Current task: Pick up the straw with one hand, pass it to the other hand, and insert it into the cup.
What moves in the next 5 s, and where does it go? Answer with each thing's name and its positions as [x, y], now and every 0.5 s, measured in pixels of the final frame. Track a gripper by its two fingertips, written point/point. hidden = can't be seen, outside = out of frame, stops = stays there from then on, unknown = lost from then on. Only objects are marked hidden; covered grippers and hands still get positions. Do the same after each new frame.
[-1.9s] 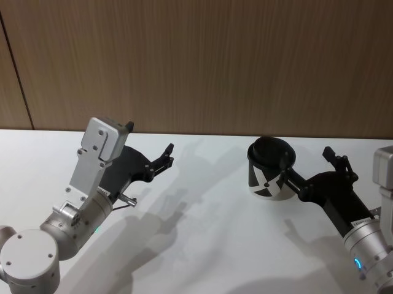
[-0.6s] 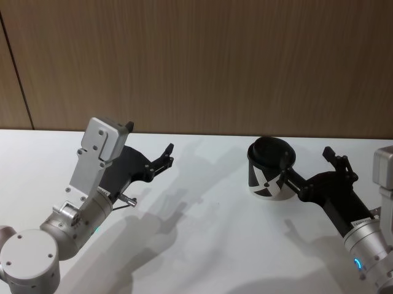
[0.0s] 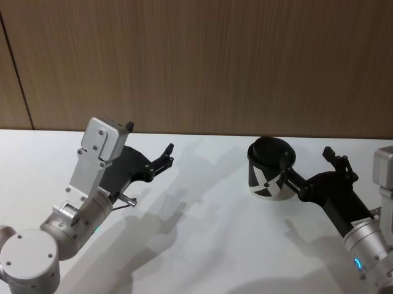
robot's left gripper: [132, 123]/[170, 145] [130, 123]/[169, 144] [118, 128]/[159, 146] [103, 134]/[145, 150] [87, 139]/[133, 151] [78, 151]/[125, 159] [84, 161]/[128, 170] [89, 159]/[131, 168] [84, 163]/[125, 168] [82, 168]/[123, 170] [86, 173]/[125, 174]

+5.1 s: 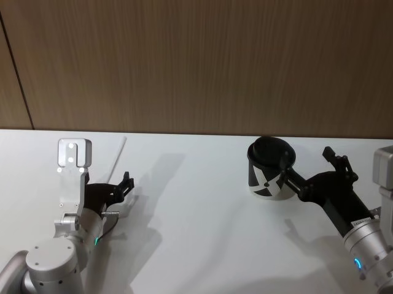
white straw: [114, 165] [114, 165] [114, 165] [117, 166] [120, 166] [125, 167] [125, 166] [126, 160] [129, 145] [138, 124] [154, 109]
robot's left gripper: [87, 174]/[126, 175] [91, 178]/[129, 179] [94, 180]/[132, 181] [98, 181]/[129, 182] [106, 182]/[121, 182] [112, 183]/[114, 183] [112, 183]/[113, 183] [114, 180]/[115, 180] [115, 164]/[116, 165] [120, 146]/[121, 146] [132, 133]/[133, 133]

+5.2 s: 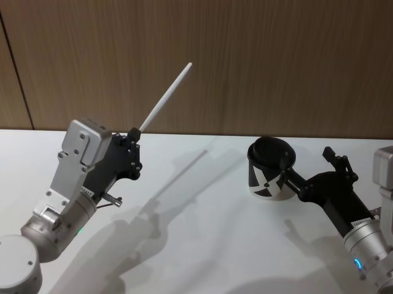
white straw: [161, 103] [174, 99] [191, 97] [205, 100] [216, 101] [222, 100] stops
robot's left gripper: [136, 130]/[137, 131] [145, 125]/[147, 126] [161, 125]/[162, 126] [174, 126]/[175, 128] [184, 126]/[185, 127] [188, 125]/[189, 126] stops
robot's right gripper: [284, 159]/[326, 149] [284, 159]/[326, 149] [284, 159]/[326, 149] [284, 159]/[326, 149] [284, 159]/[326, 149] [284, 159]/[326, 149] [282, 158]/[324, 147] [275, 148]/[314, 137] [268, 135]/[303, 129] [258, 122]/[291, 120] [248, 111]/[280, 112]

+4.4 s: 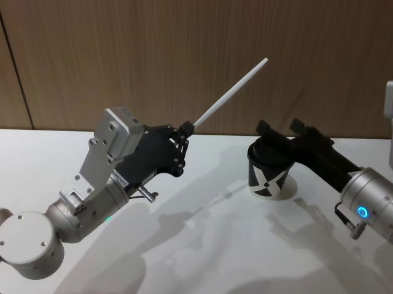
robot's right gripper: [260, 125]/[293, 122] [250, 113]/[282, 113] [239, 104]/[271, 107] [232, 91]/[262, 99] [228, 82]/[256, 97] [222, 82]/[248, 102] [222, 78]/[246, 100] [227, 75]/[251, 98] [231, 76]/[250, 96] [237, 82]/[246, 90] [243, 87]/[244, 87]

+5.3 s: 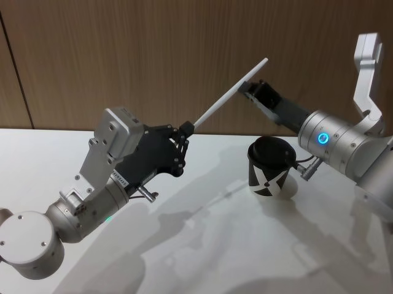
white straw: [224, 99] [224, 99] [224, 99] [224, 99] [224, 99] [224, 98] [224, 97] [224, 99] [231, 94] [249, 79] [272, 63]
robot's left gripper: [190, 124]/[191, 125] [190, 124]/[191, 125] [190, 124]/[191, 125] [190, 124]/[191, 125] [190, 124]/[191, 125] [190, 124]/[191, 125] [190, 124]/[191, 125] [187, 119]/[197, 128] [181, 111]/[206, 135] [175, 107]/[210, 139] [175, 107]/[210, 139]
robot's right gripper: [243, 86]/[244, 88] [236, 80]/[247, 91] [230, 74]/[251, 96] [222, 70]/[245, 94] [222, 71]/[238, 88] [228, 77]/[233, 82] [231, 79]/[232, 81] [231, 80]/[231, 81] [237, 71]/[238, 72] [257, 54]/[258, 54] [277, 37]/[279, 37]

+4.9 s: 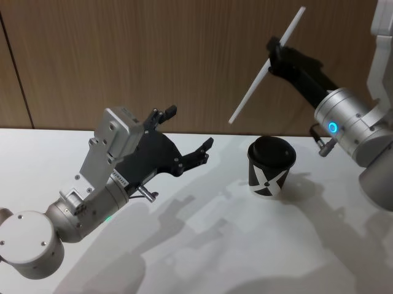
white straw: [267, 65] [289, 56] [299, 58] [301, 67] [301, 78] [301, 89] [299, 95] [297, 102] [293, 118] [290, 133] [291, 142]
robot's right gripper: [273, 39]/[275, 40] [294, 29]/[295, 28] [301, 35]/[303, 34] [298, 46]/[299, 46] [299, 59]/[300, 58] [297, 69]/[298, 68] [296, 75]/[297, 75] [292, 80]/[294, 79] [289, 82]/[292, 81] [280, 86]/[295, 78] [271, 91]/[304, 74]

